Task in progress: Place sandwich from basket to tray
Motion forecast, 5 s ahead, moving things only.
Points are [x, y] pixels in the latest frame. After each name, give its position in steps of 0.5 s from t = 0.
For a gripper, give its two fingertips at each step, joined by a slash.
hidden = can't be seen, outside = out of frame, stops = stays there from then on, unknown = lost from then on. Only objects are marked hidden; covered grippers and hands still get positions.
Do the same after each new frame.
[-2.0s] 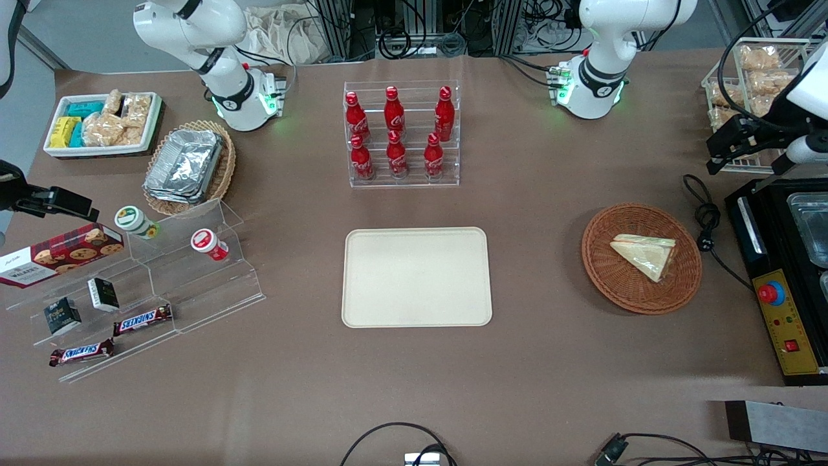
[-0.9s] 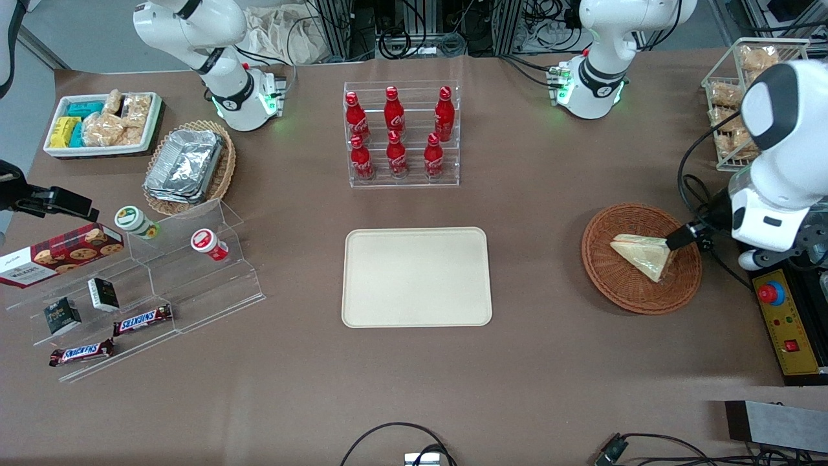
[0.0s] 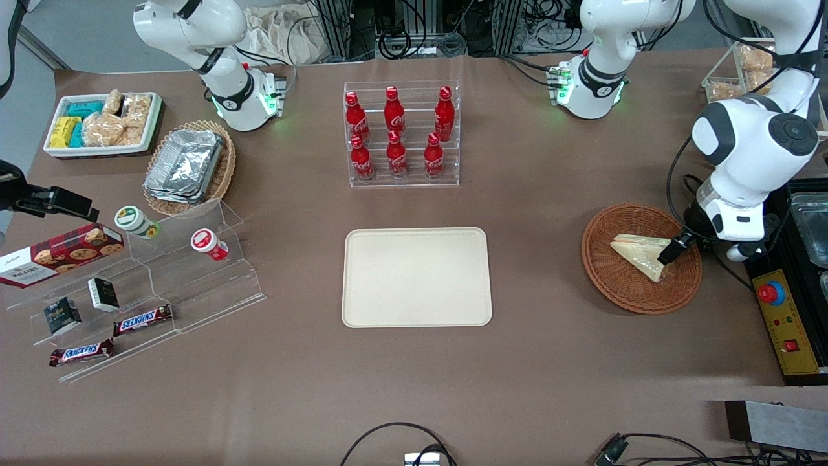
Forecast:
wrapped triangular sandwich: [646, 254] [646, 254] [645, 254] [644, 254] [641, 255] [620, 244] [598, 232] [569, 228] [526, 238] [486, 252] [466, 259]
gripper: [662, 261]/[683, 238] [663, 256]/[679, 231] [657, 262]/[671, 238] [652, 262]/[663, 243] [650, 258]/[654, 252] [652, 242]/[657, 238] [622, 228]/[628, 226] [570, 215]/[577, 215] [531, 223]/[538, 222] [484, 243]/[490, 242] [463, 250]/[469, 250]

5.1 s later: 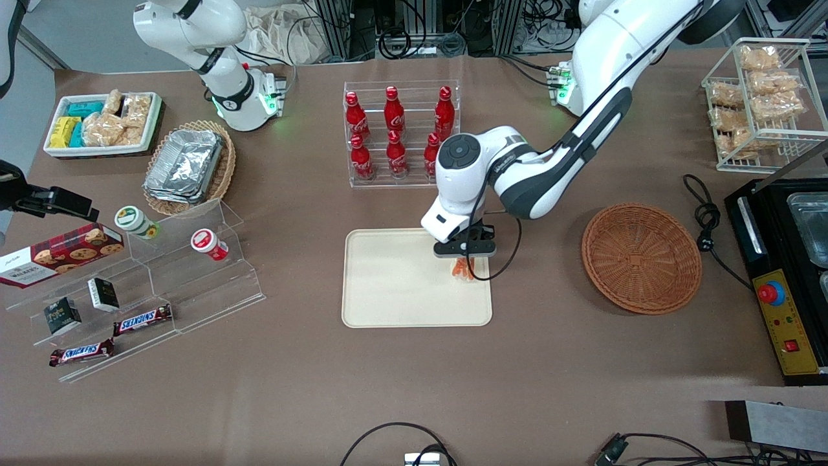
gripper: [462, 251]/[468, 251] [457, 260]/[463, 260] [447, 263]/[453, 263] [448, 264]/[455, 264] [441, 266]/[464, 265] [434, 272]/[469, 269] [448, 280]/[485, 274] [498, 302]/[539, 286] [576, 296]/[622, 281] [638, 274]/[690, 266] [682, 239]/[738, 237]

